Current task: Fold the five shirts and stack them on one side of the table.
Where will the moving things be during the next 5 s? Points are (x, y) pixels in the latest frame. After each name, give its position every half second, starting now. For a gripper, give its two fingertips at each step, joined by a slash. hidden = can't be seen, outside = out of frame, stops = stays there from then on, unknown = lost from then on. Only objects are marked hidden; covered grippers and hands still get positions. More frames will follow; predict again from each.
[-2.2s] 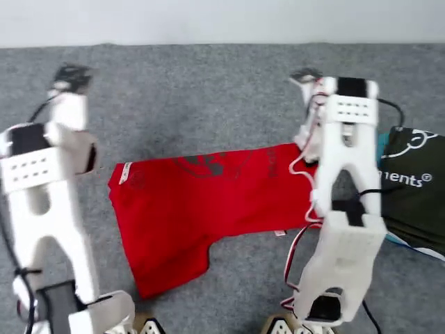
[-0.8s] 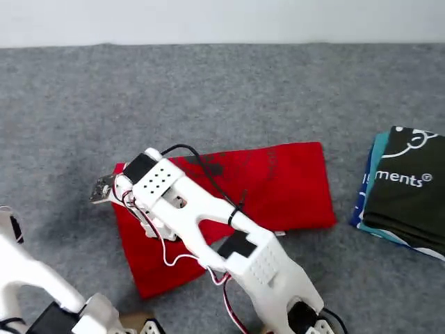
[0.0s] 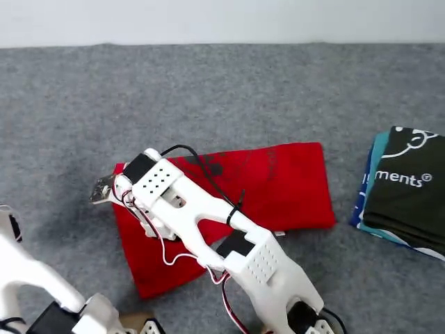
red shirt: (211, 207) (211, 207) (211, 207) (211, 207) (211, 207) (211, 207) (213, 211) (214, 214) (217, 213) (221, 206) (223, 202)
right gripper: (161, 228)/(165, 224) (196, 184)/(200, 181) (180, 180)/(189, 174) (173, 208)/(183, 200) (166, 236)/(176, 225) (159, 264)/(170, 251) (160, 270)/(168, 261) (161, 276)/(166, 270) (160, 260)/(164, 256) (168, 219)/(172, 215) (176, 204)/(181, 199)

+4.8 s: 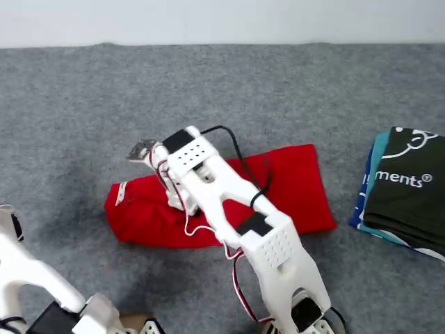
right gripper: (182, 202)/(186, 198) (165, 206)/(172, 200) (149, 211)/(159, 201) (159, 200)/(166, 193) (145, 188)/(152, 182) (141, 213)/(147, 208) (136, 232)/(141, 226) (160, 216)/(165, 211) (178, 204)/(183, 199) (144, 200)/(150, 195) (137, 228)/(143, 222)

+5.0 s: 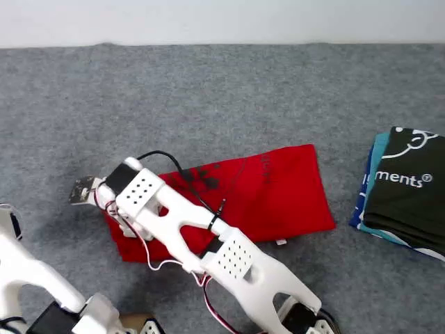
right gripper: (137, 228)/(143, 222) (134, 205)/(139, 199) (123, 207)/(130, 198) (127, 209)/(132, 202) (130, 206)/(134, 202) (128, 194)/(132, 189) (119, 204)/(125, 197) (123, 192)/(129, 186) (139, 181)/(145, 176) (195, 176)/(203, 172) (235, 175)/(246, 172)

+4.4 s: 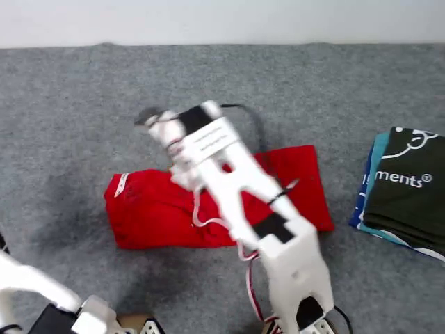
red shirt: (220, 202) (220, 202) (220, 202) (221, 202) (223, 203) (223, 203) (224, 203) (238, 201) (229, 202) (196, 203) (185, 203)
left gripper: outside outside outside outside outside outside outside outside outside (5, 232)/(14, 232) (22, 244)/(31, 245)
right gripper: (187, 177)/(195, 172) (227, 175)/(238, 172) (268, 174)/(281, 172) (291, 174)/(302, 173) (303, 174)/(309, 174) (301, 171)/(311, 171) (307, 174)/(313, 174) (327, 166)/(332, 167) (262, 160)/(267, 159) (178, 178)/(182, 174) (140, 184)/(145, 180)

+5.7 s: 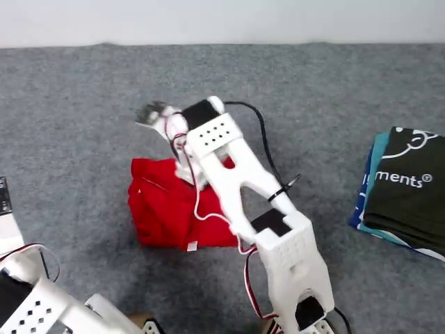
red shirt: (185, 203) (185, 203) (185, 204) (184, 205) (184, 205) (185, 210) (186, 214) (188, 214) (192, 215) (201, 211) (231, 190)
right gripper: (188, 177)/(199, 169) (145, 214)/(154, 206) (144, 206)/(153, 198) (142, 197)/(151, 189) (156, 192)/(164, 185) (190, 210)/(198, 204) (194, 197)/(205, 191) (201, 191)/(212, 185) (211, 205)/(220, 201) (225, 208)/(232, 206) (253, 168)/(260, 166)

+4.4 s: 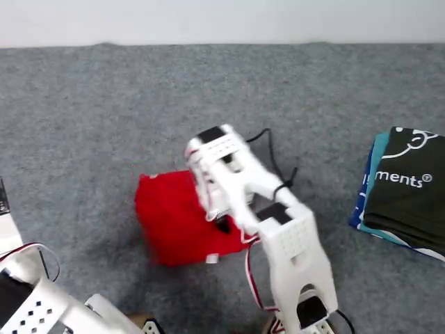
red shirt: (195, 215) (225, 194) (255, 174) (253, 174) (250, 175) (247, 177) (247, 177) (247, 177) (248, 176) (264, 174) (329, 159)
right gripper: (219, 216)/(226, 214) (248, 176)/(254, 174) (276, 136)/(283, 134) (264, 160)/(271, 157) (252, 183)/(260, 181) (241, 199)/(250, 196) (260, 166)/(275, 163) (256, 159)/(283, 159) (260, 167)/(282, 168) (289, 157)/(294, 157) (346, 128)/(352, 128)

